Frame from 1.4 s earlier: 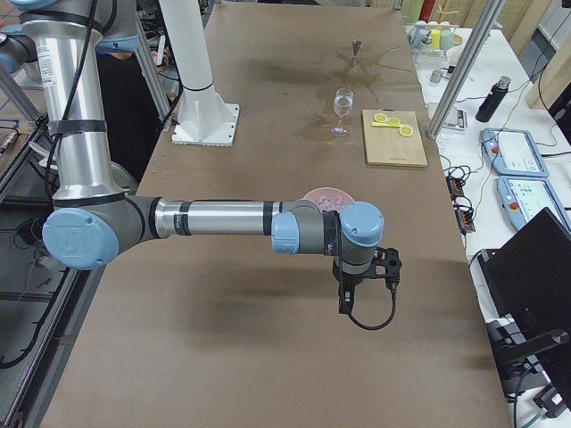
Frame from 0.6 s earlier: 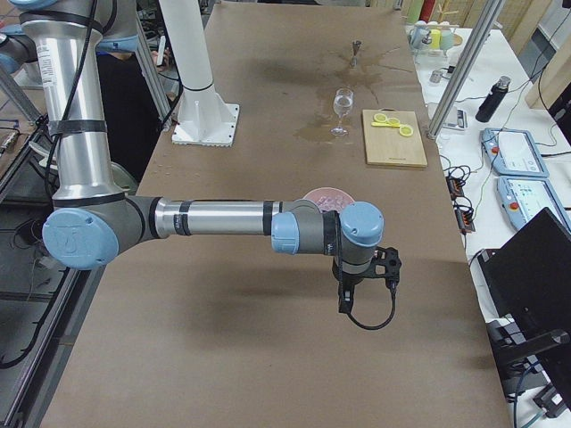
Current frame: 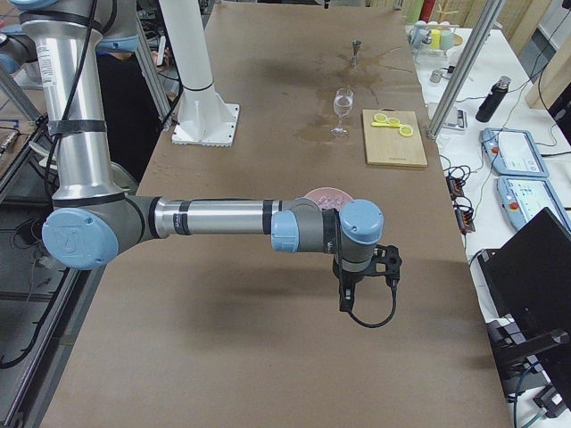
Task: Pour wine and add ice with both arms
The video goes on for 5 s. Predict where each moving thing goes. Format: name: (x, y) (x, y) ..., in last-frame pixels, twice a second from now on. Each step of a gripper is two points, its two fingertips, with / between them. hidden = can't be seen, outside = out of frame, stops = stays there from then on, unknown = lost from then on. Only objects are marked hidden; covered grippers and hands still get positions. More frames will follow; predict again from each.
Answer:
robot's left gripper: (323, 2)/(325, 10) (329, 15)/(331, 22) (334, 22)/(336, 27) (338, 31)/(340, 36) (338, 39)/(341, 44) (341, 41)/(343, 46) (342, 44)/(344, 50) (344, 45)/(346, 52) (347, 49)/(348, 56) stops
robot's right gripper: (345, 273)/(344, 305) (347, 271)/(346, 303) (348, 270)/(347, 303) (349, 269)/(348, 302) (349, 267)/(349, 299) (351, 261)/(351, 293) (353, 221)/(350, 249) (351, 189)/(350, 213) (342, 180)/(343, 201) (342, 194)/(343, 215) (343, 207)/(344, 228)

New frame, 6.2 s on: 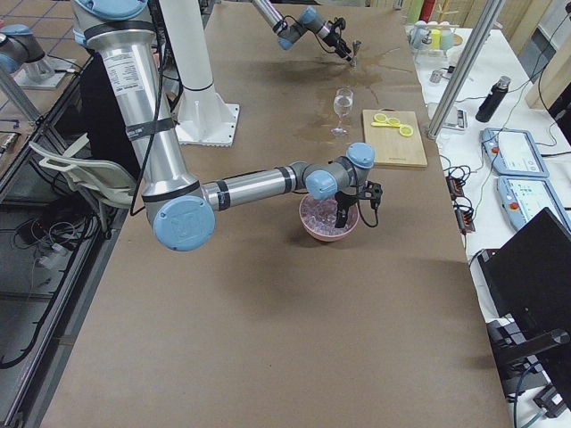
steel jigger: (355, 53) (355, 53) (355, 53) (355, 53) (355, 53) (355, 53) (355, 53) (356, 52) (356, 50) (357, 48) (360, 41)
robot's left gripper: (350, 53)/(350, 60) (352, 52)/(352, 59) (355, 51)/(356, 58) (357, 51)/(357, 57) (358, 52)/(359, 57) (358, 52)/(359, 57) (359, 53)/(359, 57) (359, 54)/(359, 56) (360, 53)/(360, 55) (360, 52)/(361, 54) (365, 44)/(365, 46)
robot's right gripper: (340, 209)/(338, 227) (338, 211)/(337, 225) (338, 206)/(337, 216) (339, 198)/(339, 208) stops

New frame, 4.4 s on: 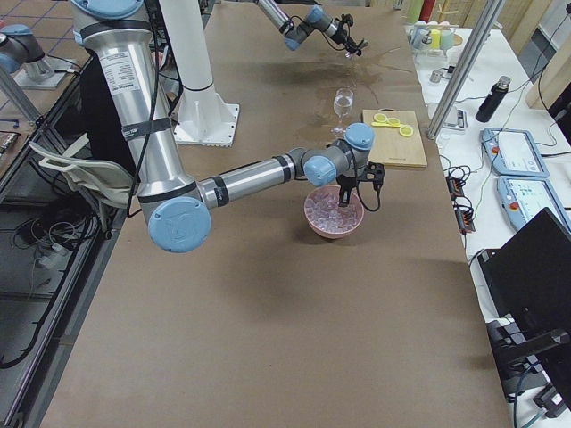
steel jigger: (357, 49) (360, 42) (361, 36) (362, 32) (363, 30) (361, 31) (359, 34) (357, 36) (352, 48) (348, 60) (340, 63)
robot's left gripper: (360, 53)/(360, 55) (364, 45)/(364, 47) (366, 38)/(366, 39) (366, 34)/(367, 36) (368, 33)/(368, 35) (368, 33)/(368, 34) (367, 34)/(367, 36) (361, 40)/(362, 42) (359, 54)/(359, 56) (354, 66)/(353, 68) (348, 63)/(347, 65)
robot's right gripper: (343, 196)/(342, 206) (343, 195)/(342, 206) (343, 195)/(342, 205) (343, 195)/(342, 206) (343, 195)/(342, 206) (339, 191)/(338, 204) (329, 181)/(328, 195) (333, 181)/(332, 195) (336, 191)/(335, 206) (333, 196)/(332, 211) (328, 196)/(327, 211)

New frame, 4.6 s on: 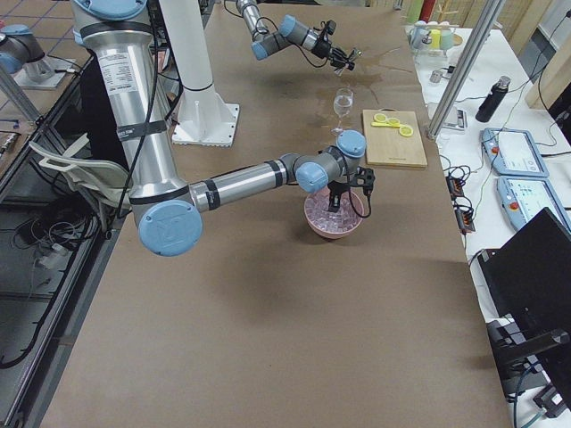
steel jigger: (347, 62) (339, 64) (332, 67) (327, 71) (329, 71) (330, 71) (336, 70) (337, 71) (337, 73) stops
clear ice cube: (330, 214) (330, 215) (330, 214) (332, 209) (335, 207) (338, 204) (343, 196) (346, 194) (350, 193) (353, 191) (355, 186)
robot's left gripper: (353, 66)/(353, 68) (346, 64)/(346, 66) (337, 72)/(336, 74) (333, 77)/(332, 80) (333, 78)/(332, 81) (337, 75)/(336, 78) (342, 73)/(341, 76) (342, 75)/(342, 78) (342, 77)/(342, 80) stops
robot's right gripper: (332, 196)/(331, 211) (327, 196)/(327, 211) (328, 201)/(327, 215) (329, 200)/(329, 205) (332, 197)/(332, 202) (337, 196)/(337, 201) (341, 189)/(341, 194) (343, 186)/(343, 192) (347, 188)/(346, 194) (351, 184)/(351, 190) (353, 180)/(353, 185)

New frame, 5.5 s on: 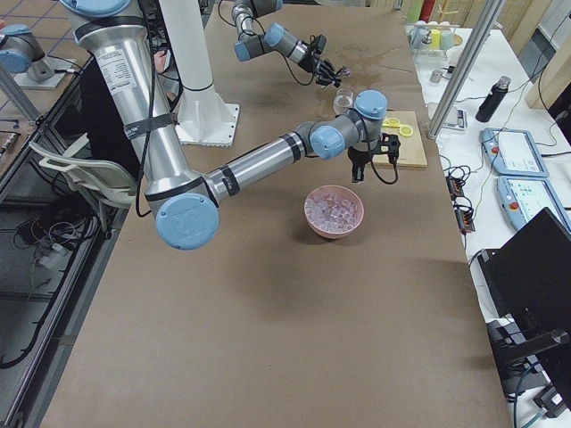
clear ice cube: (357, 183) (358, 183) (358, 183) (359, 182) (359, 182) (359, 180) (358, 178) (358, 177) (358, 176) (358, 175) (357, 168)

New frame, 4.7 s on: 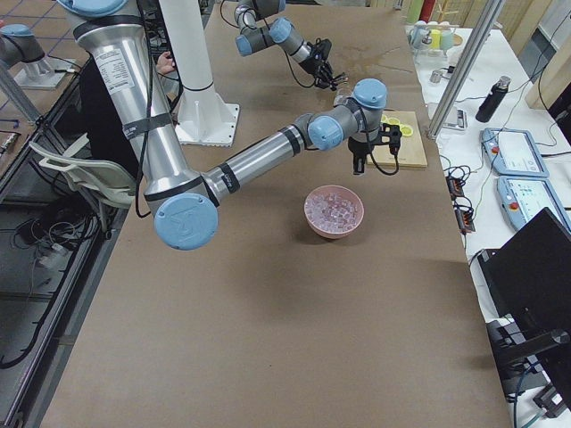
steel jigger: (337, 81) (337, 81) (337, 80) (338, 79) (338, 78) (338, 77) (338, 74) (337, 71) (336, 68) (335, 62) (339, 52)
clear ice cube: (358, 175) (357, 163) (356, 155) (355, 149) (353, 143) (352, 137) (350, 133) (350, 133) (350, 132) (351, 130) (349, 121)
robot's left gripper: (336, 86)/(335, 90) (336, 86)/(335, 89) (335, 85)/(334, 89) (335, 84)/(334, 88) (335, 84)/(333, 88) (334, 84)/(333, 88) (335, 84)/(334, 87) (336, 84)/(336, 87) (337, 80)/(336, 83) (336, 75)/(335, 78) (343, 66)/(343, 69)
robot's right gripper: (357, 168)/(357, 174) (357, 159)/(357, 164) (355, 149)/(355, 154) (354, 143)/(354, 148) (352, 137)/(352, 142) (351, 131)/(351, 136) (350, 126)/(349, 131) (349, 125)/(349, 130) (350, 126)/(349, 130) (350, 125)/(350, 130) (349, 116)/(348, 121)

